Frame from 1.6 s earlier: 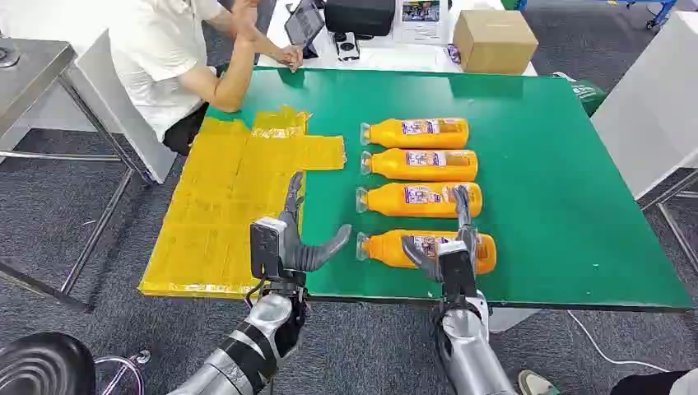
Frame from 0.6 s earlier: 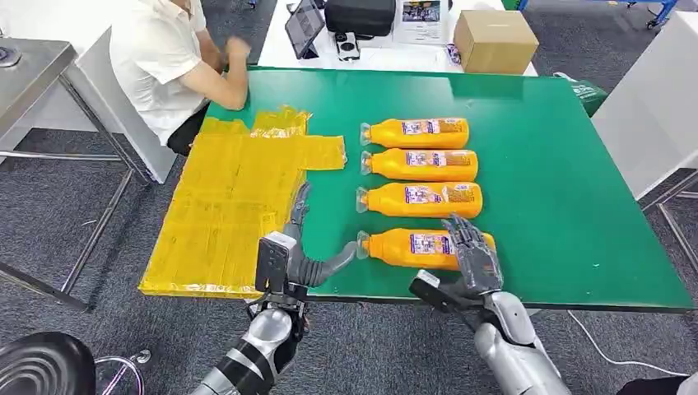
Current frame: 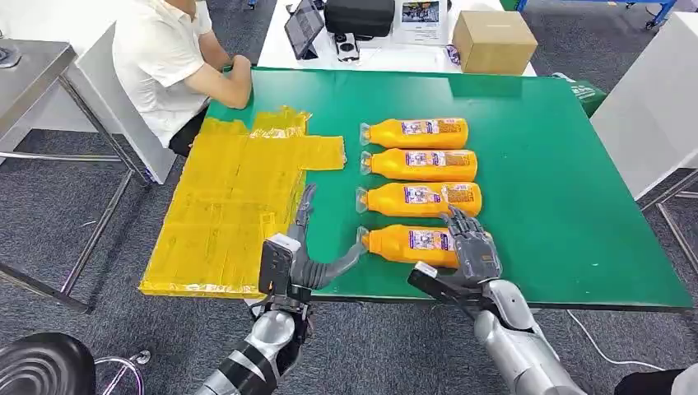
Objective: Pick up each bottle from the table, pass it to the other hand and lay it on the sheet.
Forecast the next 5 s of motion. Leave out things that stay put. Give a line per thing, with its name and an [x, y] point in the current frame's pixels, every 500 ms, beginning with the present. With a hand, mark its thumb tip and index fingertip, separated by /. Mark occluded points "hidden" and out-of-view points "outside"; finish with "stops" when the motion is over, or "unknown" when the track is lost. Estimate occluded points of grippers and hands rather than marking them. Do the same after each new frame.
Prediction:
orange detergent bottle: [425, 247] [425, 246] [425, 245] [426, 244] [431, 242] [426, 238] [418, 234] [398, 236] [370, 242] [342, 249] [335, 247]
left robot hand: [362, 245]/[313, 185] [368, 251]/[323, 190] [373, 257]/[334, 195] [379, 262]/[342, 199] [382, 264]/[346, 200] [374, 278]/[340, 220] [363, 294]/[333, 244] [360, 296]/[327, 252] [361, 288]/[323, 247] [363, 280]/[318, 243] [358, 276]/[318, 241]
right robot hand: [431, 265]/[443, 213] [427, 263]/[438, 211] [424, 260]/[434, 209] [425, 261]/[435, 213] [433, 260]/[438, 221] [428, 262]/[435, 222] [419, 265]/[431, 222] [401, 270]/[414, 224] [376, 277]/[387, 228] [352, 284]/[360, 232] [345, 285]/[354, 230]

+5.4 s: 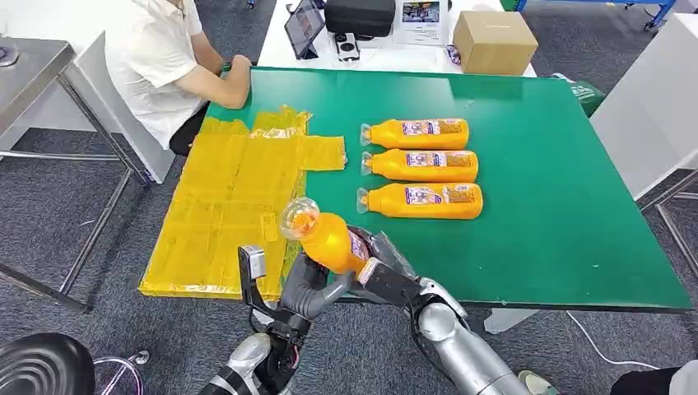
orange detergent bottle: [334, 243] [332, 245] [329, 244] [327, 242] [315, 236] [287, 219] [273, 214] [276, 219] [279, 225] stops
orange detergent bottle: [421, 200] [421, 200] [421, 200] [421, 200] [421, 200] [421, 200] [421, 200] [421, 200] [421, 200] [424, 200] [435, 229]
left robot hand: [353, 274]/[318, 239] [349, 271]/[316, 237] [344, 268]/[313, 232] [342, 267]/[311, 228] [330, 260]/[300, 218] [306, 242]/[274, 195] [288, 234]/[276, 185] [296, 235]/[286, 191] [304, 236]/[297, 197] [328, 249]/[320, 188] [339, 259]/[330, 181]
right robot hand: [344, 284]/[354, 228] [341, 286]/[353, 229] [336, 291]/[350, 229] [330, 296]/[349, 225] [353, 282]/[393, 212] [418, 241]/[507, 192] [426, 230]/[519, 187] [418, 234]/[503, 190] [411, 237]/[486, 193] [416, 248]/[488, 206] [420, 258]/[492, 213]
person's right hand: [233, 60]/[242, 58] [233, 60]/[242, 58] [233, 60]/[242, 58] [233, 60]/[242, 58] [233, 60]/[242, 58] [233, 60]/[242, 58] [236, 55]/[245, 53] [245, 38]/[255, 39] [253, 22]/[264, 25] [334, 133]/[338, 146] [383, 218]/[381, 237]

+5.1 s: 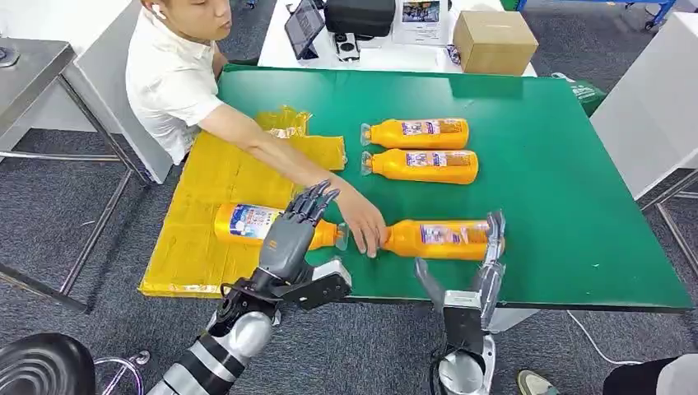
orange detergent bottle: [279, 226] [279, 226] [270, 189] [257, 129] [259, 121] stops
left robot hand: [339, 261]/[330, 181] [348, 302]/[324, 212] [346, 302]/[317, 212] [346, 300]/[313, 210] [349, 300]/[314, 209] [353, 304]/[318, 211] [355, 308]/[324, 214] [359, 310]/[332, 215] [364, 307]/[339, 211] [367, 305]/[342, 209] [369, 305]/[345, 208]
right robot hand: [420, 260]/[492, 214] [462, 298]/[492, 244] [464, 307]/[489, 250] [459, 304]/[482, 247] [446, 300]/[461, 245] [432, 304]/[435, 247] [425, 302]/[433, 244] [433, 287]/[448, 229] [438, 272]/[452, 218] [438, 263]/[452, 213] [443, 259]/[457, 212]
person's right hand: [386, 227]/[383, 247] [385, 216]/[381, 250] [310, 177]/[320, 200] [295, 120]/[298, 136] [289, 92]/[290, 106] [272, 50]/[281, 61] [265, 44]/[271, 56] stops

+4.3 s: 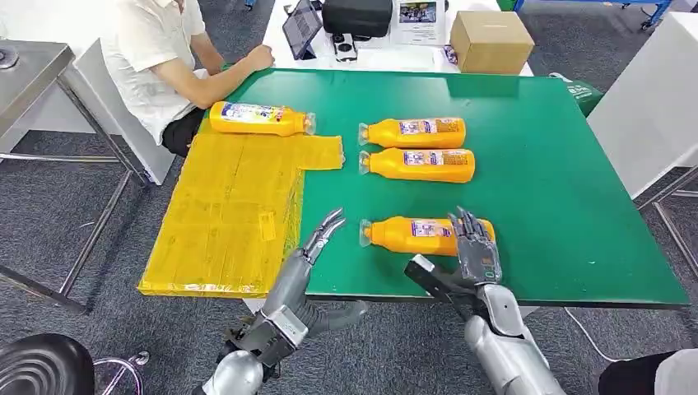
orange detergent bottle: [429, 236] [430, 233] [431, 229] [432, 227] [434, 228] [405, 225] [369, 222] [333, 227] [311, 232] [299, 231] [293, 227]
left robot hand: [366, 306]/[341, 210] [368, 305]/[344, 208] [370, 305]/[346, 207] [371, 304]/[348, 205] [371, 300]/[349, 202] [366, 290]/[338, 203] [359, 278]/[324, 206] [351, 266]/[311, 210] [339, 252]/[310, 201] [328, 241]/[308, 201] [320, 235]/[303, 202]
right robot hand: [436, 265]/[450, 214] [441, 260]/[455, 213] [446, 256]/[460, 212] [451, 252]/[464, 211] [457, 254]/[465, 212] [422, 258]/[435, 215] [378, 262]/[397, 217] [341, 272]/[360, 221] [328, 279]/[341, 221] [316, 285]/[332, 216] [319, 285]/[352, 210]

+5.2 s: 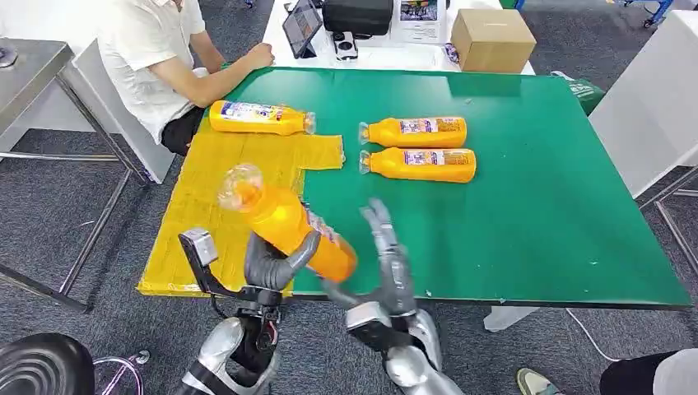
orange detergent bottle: [291, 226] [267, 217] [255, 213] [260, 215] [265, 218] [267, 220] [268, 221] [268, 223] [268, 223] [268, 223] [264, 199]
orange detergent bottle: [420, 165] [420, 165] [420, 165] [420, 165] [420, 165] [421, 165] [422, 165] [428, 184] [444, 231] [449, 238] [449, 238]
left robot hand: [317, 232]/[300, 201] [289, 229]/[280, 192] [277, 227]/[272, 188] [287, 227]/[282, 190] [297, 227]/[291, 193] [311, 237]/[301, 189] [326, 250]/[310, 184] [337, 264]/[315, 186] [341, 281]/[315, 196] [345, 285]/[319, 199] [347, 287]/[321, 200]
right robot hand: [324, 284]/[365, 208] [419, 243]/[502, 200] [470, 219]/[576, 195] [457, 222]/[556, 195] [444, 225]/[536, 195] [437, 231]/[524, 197] [430, 236]/[514, 200] [437, 250]/[504, 208] [464, 274]/[494, 223] [460, 270]/[479, 218] [460, 265]/[477, 214]
person's right hand: [267, 45]/[274, 57] [266, 45]/[273, 57] [266, 45]/[273, 57] [267, 45]/[273, 57] [268, 46]/[274, 58] [307, 81]/[309, 94] [355, 126]/[353, 140] [389, 170]/[384, 185] [403, 213]/[397, 230] [349, 200]/[356, 222] [324, 175]/[334, 199]

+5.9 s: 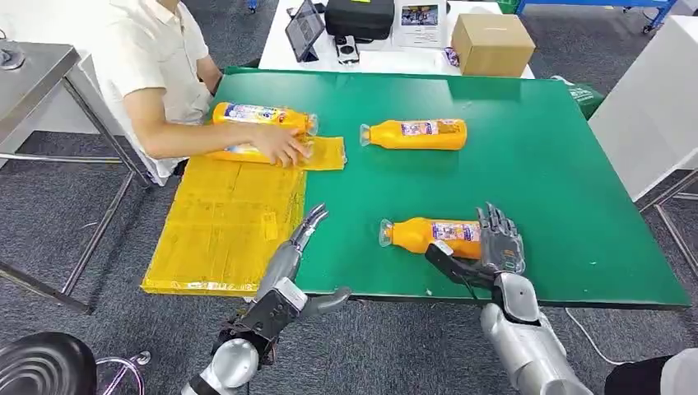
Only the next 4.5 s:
orange detergent bottle: [449, 238] [455, 230] [456, 225] [437, 220] [397, 217] [348, 228] [331, 237] stops
left robot hand: [349, 291]/[324, 204] [352, 285]/[326, 197] [354, 284]/[329, 196] [354, 282]/[330, 201] [353, 279]/[330, 211] [356, 274]/[323, 218] [354, 264]/[315, 214] [352, 260]/[315, 211] [351, 254]/[316, 208] [347, 255]/[317, 211]
right robot hand: [464, 259]/[480, 208] [475, 262]/[488, 216] [476, 263]/[488, 218] [451, 264]/[468, 219] [398, 263]/[426, 220] [354, 279]/[377, 225] [334, 290]/[360, 234] [331, 288]/[360, 236] [330, 285]/[359, 230] [323, 287]/[353, 216]
person's right hand: [300, 131]/[309, 155] [245, 181]/[248, 193] [213, 183]/[215, 193] [213, 179]/[217, 190] [218, 177]/[221, 188] [217, 172]/[219, 183] [210, 165]/[211, 175] [202, 159]/[203, 169] stops

